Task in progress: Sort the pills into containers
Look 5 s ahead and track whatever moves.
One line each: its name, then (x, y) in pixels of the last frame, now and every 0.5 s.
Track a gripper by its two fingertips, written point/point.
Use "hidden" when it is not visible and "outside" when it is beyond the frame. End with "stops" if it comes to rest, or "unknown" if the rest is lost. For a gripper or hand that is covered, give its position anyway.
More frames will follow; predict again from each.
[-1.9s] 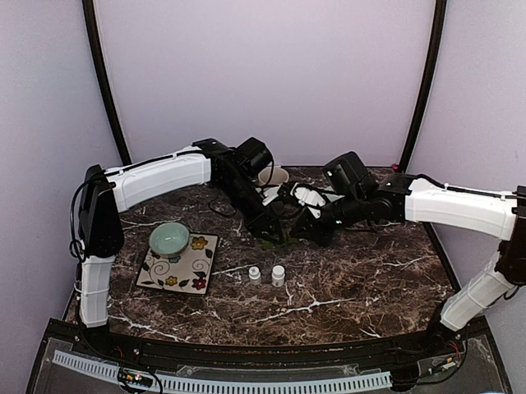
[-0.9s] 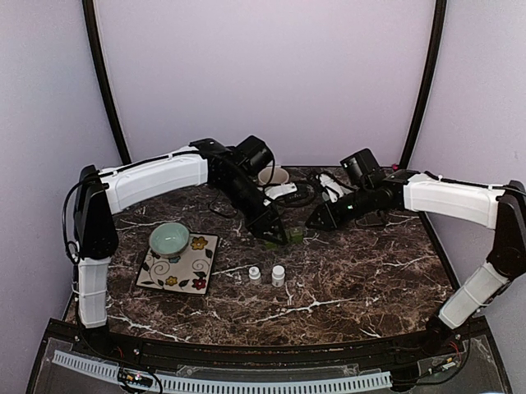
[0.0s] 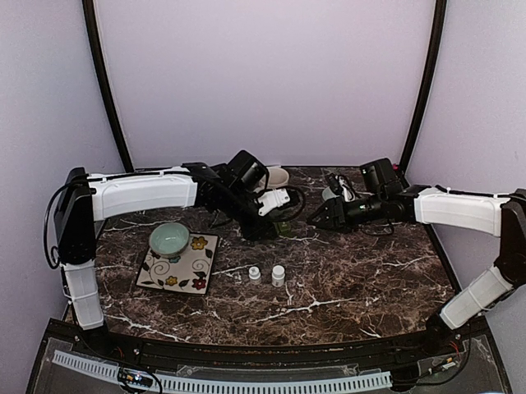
green pill organizer: (274, 230) (279, 226) (285, 226) (288, 227) (290, 226) (293, 226) (293, 226) (289, 224) (284, 218) (285, 220) (287, 223)
robot's left gripper: (270, 224)/(275, 237) (276, 217)/(281, 231) (281, 221)/(285, 235) (284, 220)/(287, 234) (285, 218)/(289, 233) (288, 217)/(291, 232) (287, 215)/(291, 231) (273, 209)/(281, 234) (268, 205)/(275, 227) (269, 208)/(275, 228) (271, 215)/(274, 232)
robot's right gripper: (308, 221)/(317, 225) (311, 225)/(320, 227) (304, 220)/(311, 224) (299, 218)/(306, 223) (294, 219)/(301, 225) (289, 221)/(294, 226) (289, 222)/(292, 226) (287, 217)/(290, 222) (287, 216)/(289, 220) (285, 216)/(288, 221) (284, 220)/(287, 225)

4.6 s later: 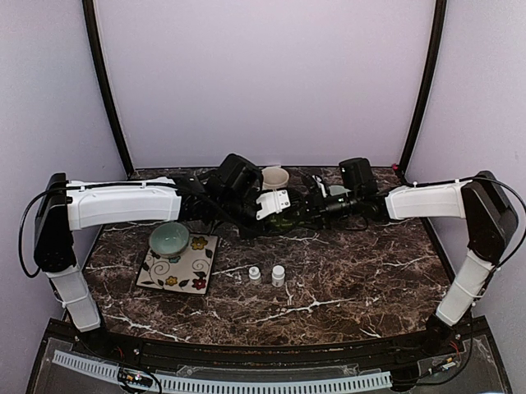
robot's left gripper: (270, 210)/(275, 229) (271, 216)/(274, 232) (272, 219)/(275, 235) (271, 220)/(274, 235) (271, 220)/(274, 235) (275, 205)/(282, 222) (266, 206)/(274, 226) (258, 203)/(266, 227) (263, 208)/(272, 231) (266, 201)/(275, 223) (268, 194)/(277, 216)

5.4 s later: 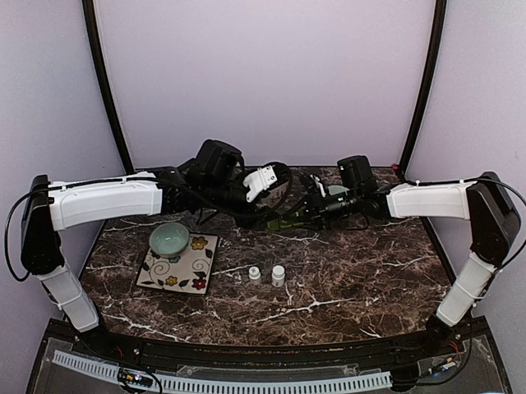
green pill organizer: (286, 222) (288, 221) (291, 222) (292, 224) (296, 227) (302, 231) (300, 241) (300, 245) stops
robot's left gripper: (267, 193)/(276, 215) (266, 191)/(275, 212) (272, 188)/(282, 209) (273, 191)/(283, 212) (277, 187)/(290, 205) (277, 191)/(291, 206) (267, 211)/(281, 226) stops
robot's right gripper: (284, 219)/(287, 223) (287, 218)/(289, 223) (291, 221)/(294, 225) (292, 222)/(294, 227) (297, 227)/(299, 232) (304, 231)/(306, 236) (301, 242)/(304, 248) (295, 243)/(298, 249) (295, 243)/(300, 252) (298, 243)/(306, 254) (301, 246)/(312, 256)

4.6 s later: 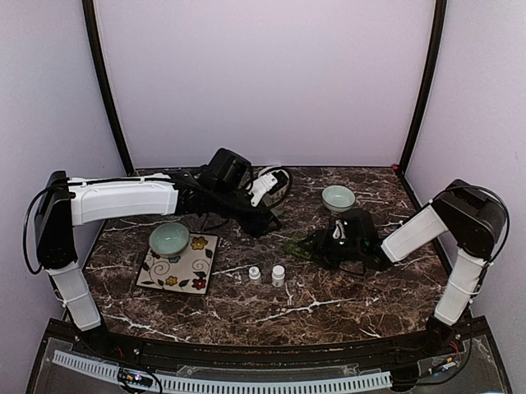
robot's left gripper: (268, 211)/(280, 227) (268, 211)/(281, 227) (270, 207)/(283, 224) (269, 209)/(282, 225) (267, 212)/(281, 227) (266, 213)/(280, 228) (266, 213)/(280, 228) (266, 213)/(280, 228) (265, 213)/(279, 228) (262, 213)/(276, 227) (235, 211)/(254, 224)
robot's right gripper: (299, 244)/(308, 255) (303, 247)/(314, 257) (309, 250)/(322, 260) (324, 237)/(325, 238) (307, 240)/(307, 240) (303, 252)/(304, 252) (303, 247)/(304, 247) (302, 228)/(302, 228) (308, 256)/(309, 256) (304, 229)/(313, 228) (312, 204)/(340, 200)

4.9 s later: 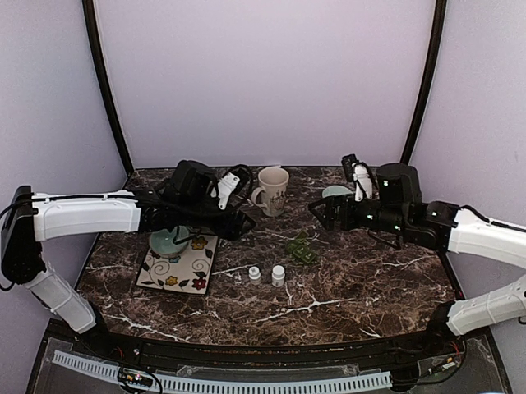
taller white pill bottle: (278, 276) (278, 276) (278, 276) (278, 276) (278, 276) (278, 276) (278, 276) (278, 275) (278, 268) (279, 232) (263, 223)
robot's left gripper: (236, 212)/(254, 225) (218, 208)/(247, 216) (215, 208)/(243, 217) (216, 206)/(245, 215) (215, 208)/(245, 218) (214, 211)/(243, 220) (213, 211)/(242, 220) (212, 210)/(241, 220) (213, 211)/(243, 221) (224, 208)/(248, 210) (240, 205)/(253, 202)
robot's right gripper: (310, 206)/(338, 201) (307, 187)/(325, 182) (283, 225)/(299, 221) (280, 263)/(296, 257) (271, 269)/(287, 261) (272, 273)/(287, 265) (272, 273)/(284, 266) (274, 274)/(282, 269) (275, 266)/(283, 262) (280, 229)/(287, 229) (269, 216)/(274, 218)

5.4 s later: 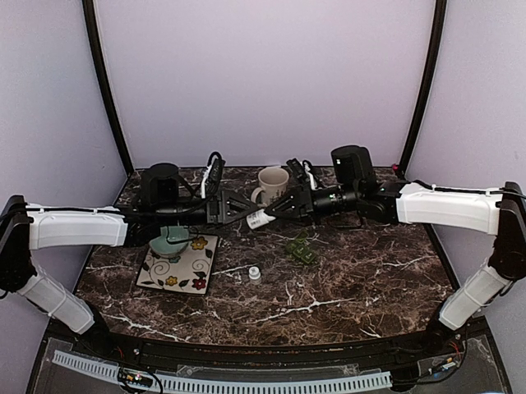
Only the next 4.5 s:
taller white pill bottle: (261, 218) (259, 210) (257, 211) (256, 212) (259, 205) (262, 195) (265, 187) (266, 180) (269, 179) (268, 185)
robot's left gripper: (246, 212)/(256, 207) (248, 216)/(253, 210) (250, 215)/(252, 210) (253, 215)/(253, 212) (256, 213)/(255, 209) (263, 202)/(259, 195) (266, 194)/(260, 185) (265, 187)/(258, 179) (268, 187)/(262, 182) (267, 192)/(266, 191)
robot's right gripper: (268, 211)/(272, 215) (266, 204)/(268, 208) (264, 205)/(266, 210) (264, 204)/(266, 209) (265, 203)/(267, 205) (273, 196)/(273, 192) (277, 189)/(277, 181) (276, 200)/(278, 187) (284, 202)/(288, 192) (294, 184)/(300, 189)

